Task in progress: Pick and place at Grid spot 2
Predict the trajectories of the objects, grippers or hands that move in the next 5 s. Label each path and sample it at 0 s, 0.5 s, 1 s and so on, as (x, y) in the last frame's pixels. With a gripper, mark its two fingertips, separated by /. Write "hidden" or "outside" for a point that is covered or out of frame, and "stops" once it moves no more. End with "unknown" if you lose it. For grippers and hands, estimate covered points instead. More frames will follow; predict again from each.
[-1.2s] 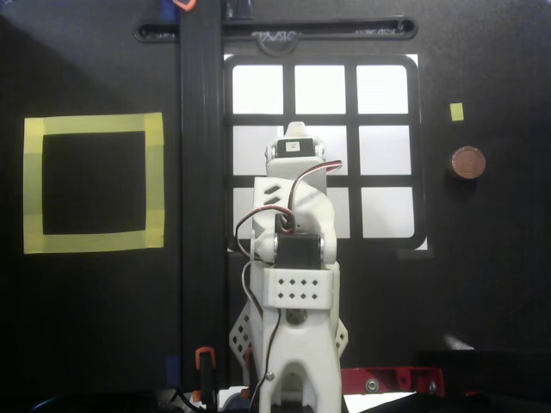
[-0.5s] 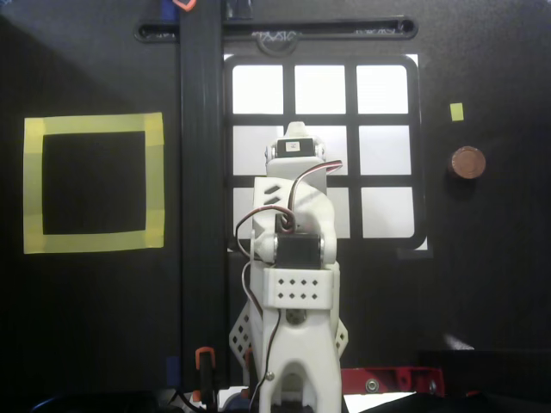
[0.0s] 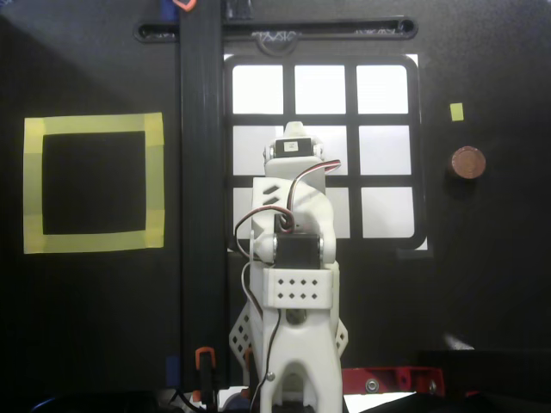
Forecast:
white robot gripper: (293, 126)/(294, 123) (305, 104)/(313, 103) (315, 58)/(331, 58) (388, 73)/(412, 83) (416, 104)/(450, 123) (433, 140)/(476, 168) (430, 149)/(476, 174) (438, 157)/(475, 178) (453, 154)/(476, 172) (428, 130)/(452, 146) (367, 95)/(393, 103)

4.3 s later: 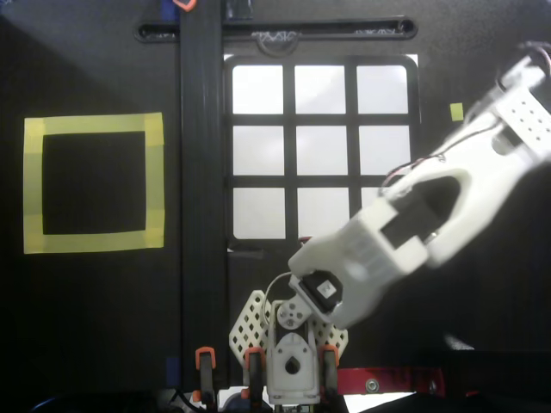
white robot gripper: (453, 145)/(476, 163) (391, 109)/(417, 120) (330, 73)/(357, 77) (315, 66)/(343, 69) (314, 77)/(341, 80) (307, 89)/(337, 93) (299, 86)/(335, 90) (301, 74)/(337, 77) (298, 56)/(333, 58) (294, 68)/(312, 66) (286, 97)/(292, 93)

